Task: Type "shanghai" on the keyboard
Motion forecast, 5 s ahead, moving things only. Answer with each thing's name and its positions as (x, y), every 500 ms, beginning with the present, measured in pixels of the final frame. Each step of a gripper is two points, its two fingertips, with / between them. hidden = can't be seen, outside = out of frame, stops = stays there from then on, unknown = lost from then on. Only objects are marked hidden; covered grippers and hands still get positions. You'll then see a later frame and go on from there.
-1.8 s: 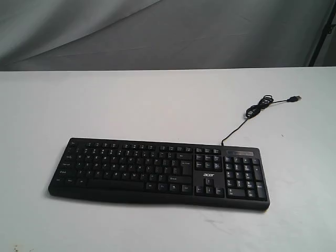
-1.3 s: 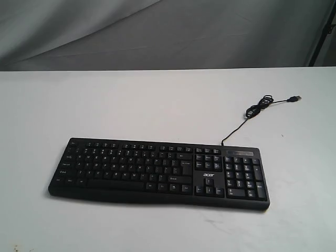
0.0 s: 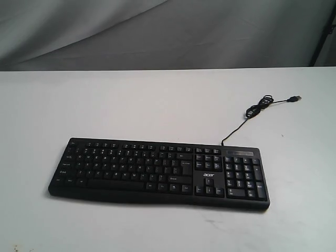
robot's right gripper: outside outside outside (143, 86)/(143, 86) (84, 138)/(84, 138) (80, 154)/(80, 154) (83, 158)/(83, 158) (84, 162)/(84, 162) (84, 163)/(84, 163) (89, 146)/(89, 146) (117, 156)/(117, 156)

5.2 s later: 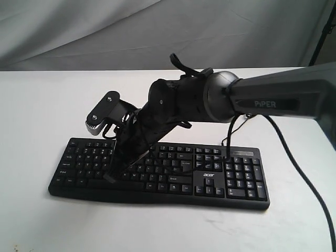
robot's right gripper: (117, 155)/(117, 155) (118, 159)/(118, 159) (119, 163)/(119, 163) (83, 146)/(83, 146) (73, 154)/(73, 154) (75, 161)/(75, 161) (74, 161)/(74, 161) (75, 156)/(75, 156) (107, 163)/(107, 163) (120, 170)/(120, 170) (121, 171)/(121, 171)

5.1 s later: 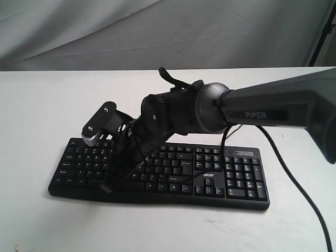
robot's right gripper: (117, 165)/(117, 165) (109, 160)/(109, 160) (111, 163)/(111, 163) (115, 156)/(115, 156) (118, 162)/(118, 162) (110, 153)/(110, 153) (72, 154)/(72, 154) (73, 158)/(73, 158) (73, 160)/(73, 160) (112, 149)/(112, 149) (134, 150)/(134, 150)

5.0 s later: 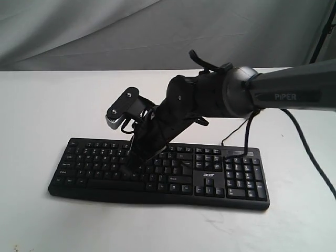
robot's right gripper: (134, 150)/(134, 150) (134, 154)/(134, 154) (134, 149)/(134, 149) (150, 102)/(150, 102) (152, 61)/(152, 61) outside outside stops

